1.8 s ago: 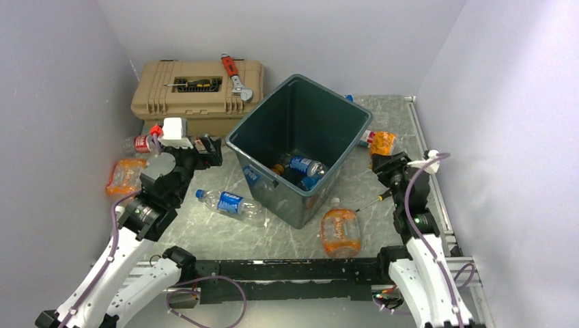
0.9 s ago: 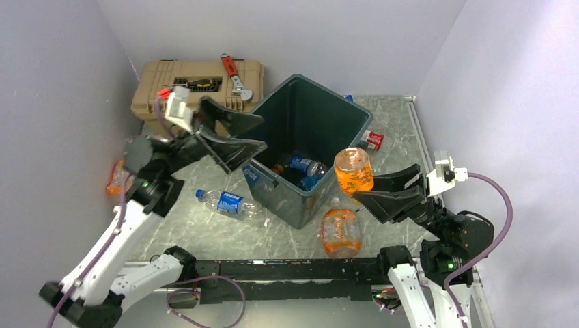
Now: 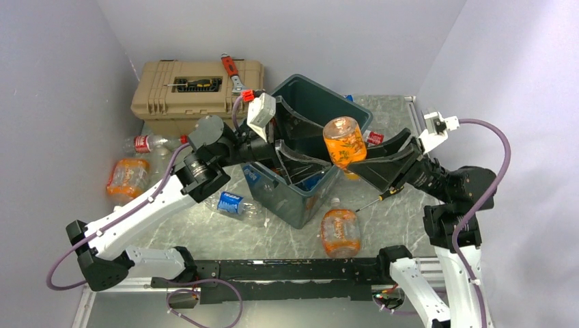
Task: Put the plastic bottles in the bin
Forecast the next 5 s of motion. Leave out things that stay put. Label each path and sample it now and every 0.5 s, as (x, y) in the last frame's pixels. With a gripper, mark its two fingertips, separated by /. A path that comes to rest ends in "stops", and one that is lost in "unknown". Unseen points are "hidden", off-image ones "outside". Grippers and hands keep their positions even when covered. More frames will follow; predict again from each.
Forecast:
small orange juice bottle: (345, 148) (333, 151) (330, 153) (322, 148) (323, 138) (326, 126) (322, 121) (331, 120) (319, 135) (313, 141) (312, 138)
robot's left gripper: (326, 131)/(331, 164) (333, 120)/(338, 150) (339, 131)/(342, 152) (329, 131)/(333, 152) (309, 98)/(310, 112) (321, 101)/(319, 113) (317, 98)/(317, 111) (287, 103)/(298, 132) (254, 98)/(272, 148) (312, 125)/(310, 166) (312, 125)/(312, 152)
robot's right gripper: (348, 161)/(349, 152) (338, 164)/(339, 157) (335, 167)/(336, 159) (344, 180)/(348, 156) (359, 157)/(359, 133) (356, 135)/(353, 116) (337, 133)/(336, 123) (342, 132)/(344, 124) (336, 142)/(343, 137) (319, 140)/(326, 136) (311, 142)/(319, 136)

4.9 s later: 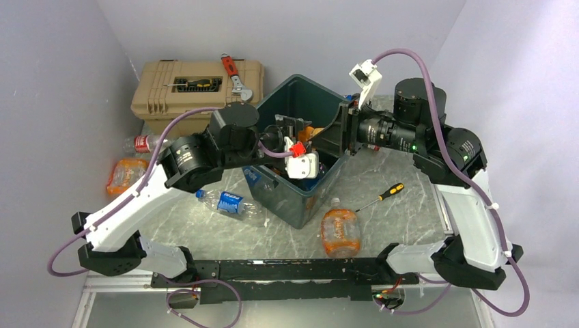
small orange juice bottle: (312, 140) (311, 126) (310, 112) (309, 108) (310, 152) (308, 158) stops
clear water bottle with red cap and red-white label: (366, 139) (366, 139) (366, 139) (366, 139) (366, 139) (366, 139) (366, 139) (366, 139) (366, 139) (360, 149) (353, 155)
clear bottle with blue label: (304, 166) (304, 166) (304, 166) (302, 167) (292, 171) stops
robot's left gripper: (312, 126)/(311, 152) (304, 107)/(313, 133) (288, 78)/(305, 90) (311, 95)/(327, 106) (282, 88)/(304, 107) (186, 121)/(220, 127) (171, 141)/(204, 141) (182, 143)/(213, 145) (185, 143)/(216, 146) stops
robot's right gripper: (310, 142)/(318, 137) (366, 161)/(385, 148) (383, 172)/(402, 174) (381, 179)/(398, 186) (384, 181)/(401, 192) (373, 181)/(393, 199) (382, 182)/(395, 203) (386, 149)/(396, 171) (378, 115)/(394, 130) (367, 127)/(385, 138) (351, 134)/(369, 143)

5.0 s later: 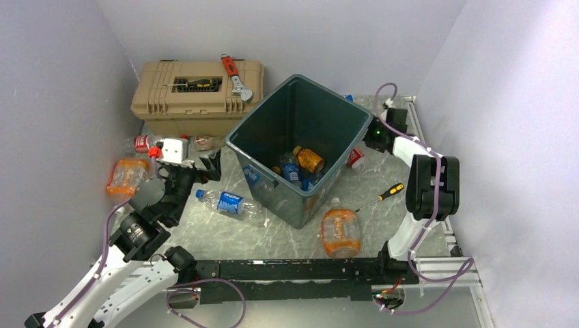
clear water bottle with red cap and red-white label: (353, 156) (355, 154) (356, 152) (362, 148) (368, 143) (375, 138) (379, 133) (369, 144) (359, 164) stops
robot's left gripper: (189, 143)/(220, 148) (194, 144)/(224, 149) (194, 143)/(224, 149) (193, 143)/(224, 149) (194, 143)/(225, 149) (194, 143)/(225, 149) (191, 143)/(221, 148) (192, 133)/(223, 141) (287, 101)/(297, 126) (345, 114)/(348, 153) (362, 114)/(369, 149)
robot's right gripper: (347, 135)/(365, 144) (338, 153)/(356, 160) (345, 157)/(360, 164) (349, 160)/(361, 166) (359, 154)/(372, 162) (378, 146)/(391, 155) (391, 139)/(403, 148) (356, 171)/(362, 159) (354, 197)/(357, 179) stops

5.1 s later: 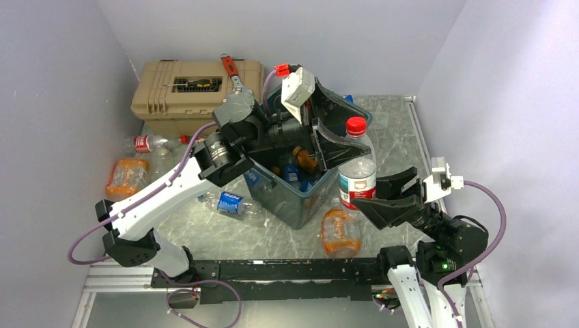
clear water bottle with red cap and red-white label: (357, 167) (357, 167) (356, 169) (342, 153) (327, 127) (304, 110) (312, 129) (309, 156) (303, 162) stops
robot's left gripper: (365, 118)/(371, 148) (369, 127)/(372, 148) (368, 134)/(369, 148) (309, 95)/(315, 111) (297, 68)/(308, 81) (312, 78)/(321, 87) (322, 98)/(329, 106) (302, 94)/(325, 113) (179, 112)/(216, 116) (154, 149)/(185, 139) (178, 189)/(198, 170)
robot's right gripper: (352, 196)/(356, 180) (352, 196)/(356, 180) (352, 204)/(356, 176) (378, 208)/(391, 174) (388, 181)/(406, 184) (374, 186)/(389, 202) (370, 189)/(383, 206) (372, 186)/(384, 203) (372, 187)/(384, 204) (369, 190)/(381, 206) (365, 191)/(379, 207)

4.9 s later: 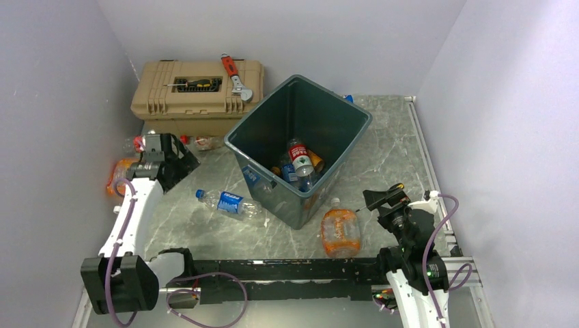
clear Pepsi bottle with blue cap: (229, 203) (229, 203) (229, 203) (229, 203) (226, 205) (214, 195) (174, 144) (175, 95) (231, 71) (245, 64) (254, 64)
robot's left gripper: (174, 183)/(195, 166) (198, 205)/(208, 180) (215, 212)/(226, 187) (219, 214)/(229, 190) (220, 217)/(229, 197) (212, 206)/(220, 189) (166, 149)/(176, 130) (169, 86)/(186, 82) (235, 60)/(240, 70) (257, 56)/(257, 66) (258, 55)/(257, 68)
robot's right gripper: (366, 191)/(379, 207) (365, 192)/(379, 207) (365, 192)/(378, 207) (363, 192)/(377, 207) (363, 193)/(376, 208) (363, 193)/(376, 208) (381, 182)/(395, 194) (392, 159)/(411, 160) (361, 123)/(371, 103) (316, 106)/(327, 85) (267, 126)/(281, 103)

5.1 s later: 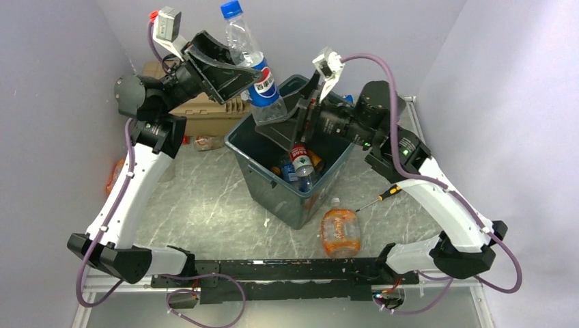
clear Pepsi bottle with blue cap: (256, 64) (269, 75) (277, 83) (276, 90) (274, 94) (282, 97) (307, 121) (312, 156) (310, 174) (303, 184) (303, 184)
robot's left gripper: (264, 60)/(262, 72) (277, 66)/(275, 83) (257, 38)/(261, 63) (273, 40)/(278, 55) (273, 47)/(275, 56) (272, 45)/(277, 55) (323, 84)/(329, 96) (316, 84)/(332, 109) (184, 86)/(220, 92) (161, 158)/(190, 145) (169, 185)/(181, 161)
robot's right gripper: (257, 126)/(272, 104) (261, 120)/(272, 107) (266, 126)/(277, 113) (267, 131)/(278, 117) (264, 139)/(284, 116) (393, 142)/(413, 127) (370, 162)/(395, 157) (378, 174)/(395, 176) (373, 176)/(391, 186) (368, 187)/(385, 201) (364, 194)/(381, 206)

